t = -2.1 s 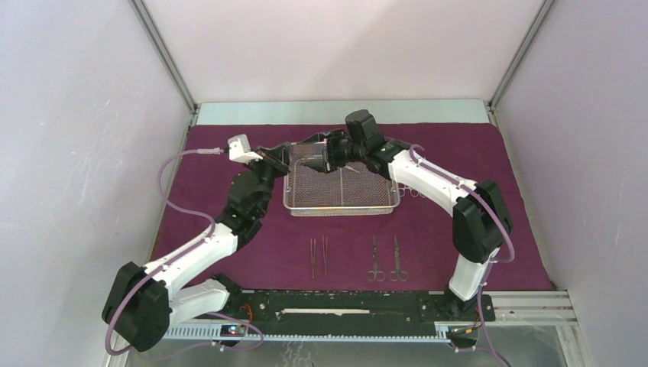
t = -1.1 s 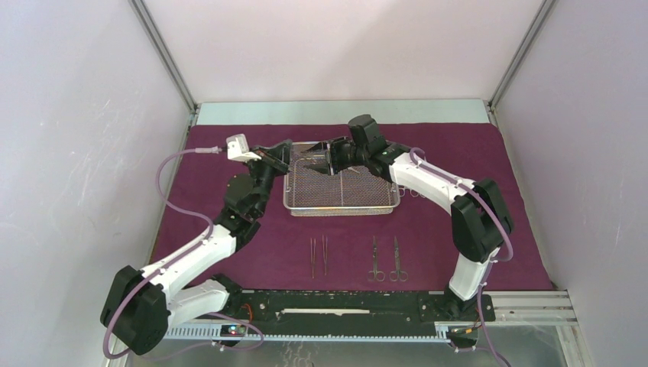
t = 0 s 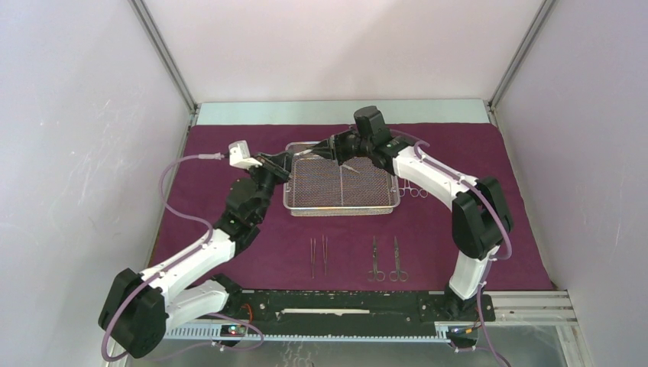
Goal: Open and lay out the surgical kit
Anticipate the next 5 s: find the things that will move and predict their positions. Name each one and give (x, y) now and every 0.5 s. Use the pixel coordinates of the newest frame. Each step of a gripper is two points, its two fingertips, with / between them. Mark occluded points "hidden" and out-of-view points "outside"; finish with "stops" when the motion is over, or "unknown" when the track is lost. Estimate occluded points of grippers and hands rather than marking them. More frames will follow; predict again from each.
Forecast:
thin steel tweezers: (305, 153) (310, 161) (315, 169) (319, 173) (319, 174) (319, 174) (320, 164) (317, 151) stops
robot's left gripper: (290, 150)/(291, 149) (283, 165)/(291, 161) (280, 178)/(294, 173) (302, 180)/(311, 178) (310, 185)/(316, 183) (317, 182)/(317, 182) (317, 174)/(317, 174) (314, 161)/(314, 161) (312, 159)/(312, 159) (313, 159)/(313, 159) (316, 167)/(311, 160)
robot's right gripper: (310, 149)/(310, 149) (314, 149)/(314, 149) (322, 161)/(322, 161) (323, 168)/(323, 168) (322, 168)/(322, 168) (323, 166)/(325, 167) (326, 147)/(339, 161) (322, 143)/(331, 152) (319, 139)/(324, 144) (315, 146)/(316, 148) (315, 146)/(315, 146)

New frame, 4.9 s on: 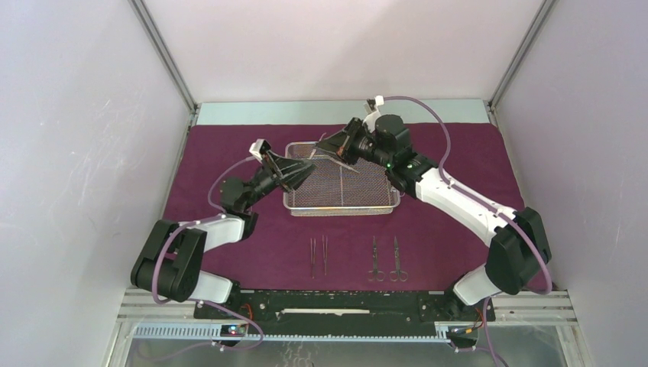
thin steel tweezers: (316, 147) (315, 159) (312, 183) (305, 219) (300, 251) (299, 255) (299, 259) stops
robot's left gripper: (315, 164)/(312, 160) (301, 183)/(307, 169) (274, 205)/(293, 196) (251, 208)/(275, 202) (245, 209)/(270, 204) stops
robot's right gripper: (315, 146)/(315, 146) (316, 151)/(316, 151) (314, 175)/(314, 175) (302, 226)/(302, 226) (299, 246)/(299, 246) (300, 257)/(300, 257) (300, 255)/(300, 255) (300, 256)/(300, 256) (300, 256)/(301, 256) (298, 256)/(302, 256) (294, 253)/(309, 253)

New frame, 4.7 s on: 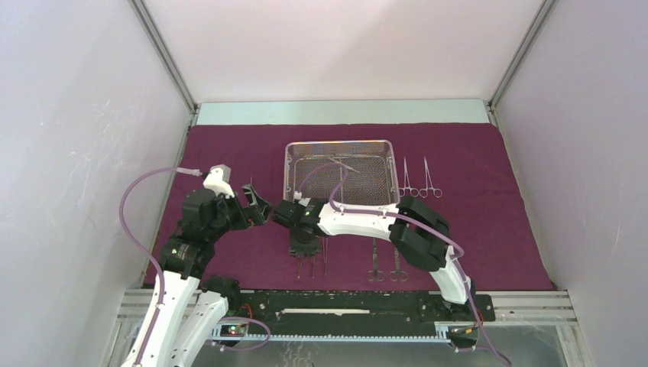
robot's left gripper: (245, 208)/(270, 204) (246, 209)/(272, 205) (246, 208)/(272, 203) (250, 191)/(276, 186) (252, 190)/(278, 184) stops
robot's right gripper: (297, 256)/(305, 256) (289, 242)/(312, 241) (302, 202)/(330, 201) (326, 168)/(352, 166) (335, 162)/(355, 157) (339, 159)/(346, 155) (344, 165)/(350, 162) (349, 167)/(354, 164) (350, 168)/(352, 167) (353, 171)/(353, 171) (353, 177)/(356, 175)

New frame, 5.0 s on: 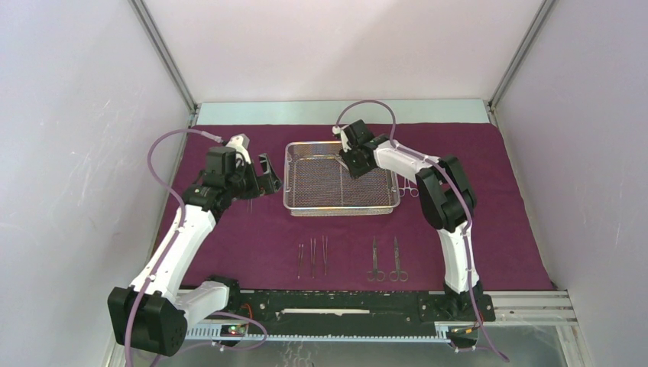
robot's left gripper: (255, 188)/(280, 183) (255, 188)/(280, 183) (255, 188)/(280, 183) (255, 188)/(280, 182) (268, 184)/(290, 176) (286, 176)/(304, 163) (290, 175)/(307, 163) (290, 175)/(307, 163) (292, 175)/(309, 162) (302, 177)/(319, 163) (305, 178)/(321, 161)

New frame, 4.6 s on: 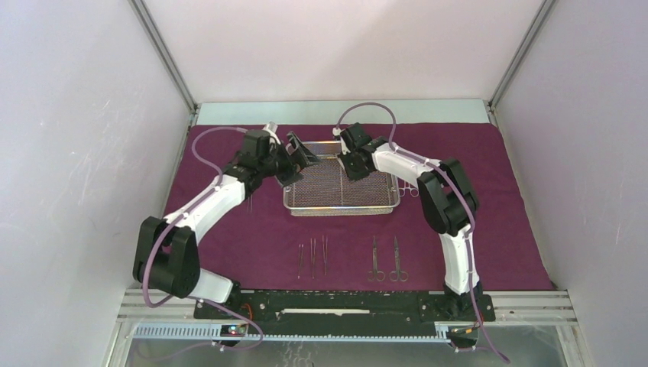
broad flat steel tweezers: (343, 168) (341, 165) (339, 162) (334, 164) (329, 168) (326, 169) (323, 169) (320, 169) (306, 180) (284, 212) (274, 239)
robot's left gripper: (304, 175)/(321, 160) (306, 178)/(322, 162) (310, 169)/(325, 153) (315, 166)/(328, 153) (316, 169)/(328, 158) (319, 165)/(326, 158) (322, 160)/(325, 158) (324, 159)/(324, 159) (313, 167)/(313, 167) (288, 199)/(288, 199) (274, 226)/(274, 226)
robot's right gripper: (353, 180)/(353, 180) (352, 178)/(352, 178) (351, 177)/(351, 177) (343, 180)/(343, 180) (336, 182)/(336, 182) (332, 185)/(332, 185) (330, 185)/(330, 185) (326, 183)/(332, 182) (326, 180)/(345, 174) (339, 176)/(358, 171) (346, 173)/(365, 169)

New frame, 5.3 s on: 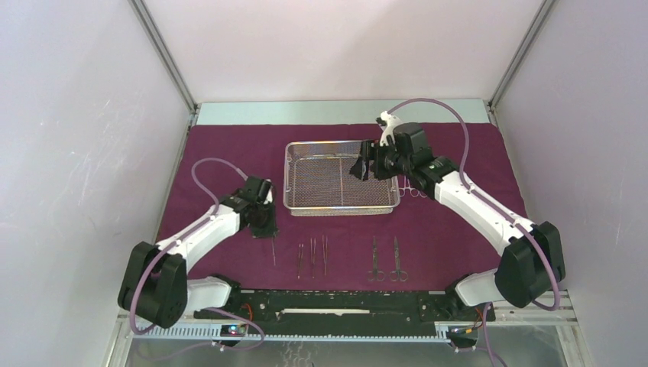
robot's left gripper: (275, 235)/(275, 235) (275, 238)/(275, 238) (275, 241)/(275, 241) (274, 241)/(275, 241) (268, 242)/(274, 242) (265, 241)/(272, 241) (267, 226)/(280, 225) (266, 210)/(294, 209) (272, 201)/(297, 195) (276, 200)/(301, 193) (279, 197)/(302, 188)
robot's right gripper: (351, 171)/(370, 168) (356, 168)/(374, 165) (355, 168)/(374, 165) (355, 168)/(374, 165) (356, 167)/(374, 165) (356, 167)/(374, 165) (357, 168)/(376, 166) (356, 165)/(377, 163) (355, 160)/(375, 157) (359, 172)/(381, 169) (363, 168)/(385, 165)

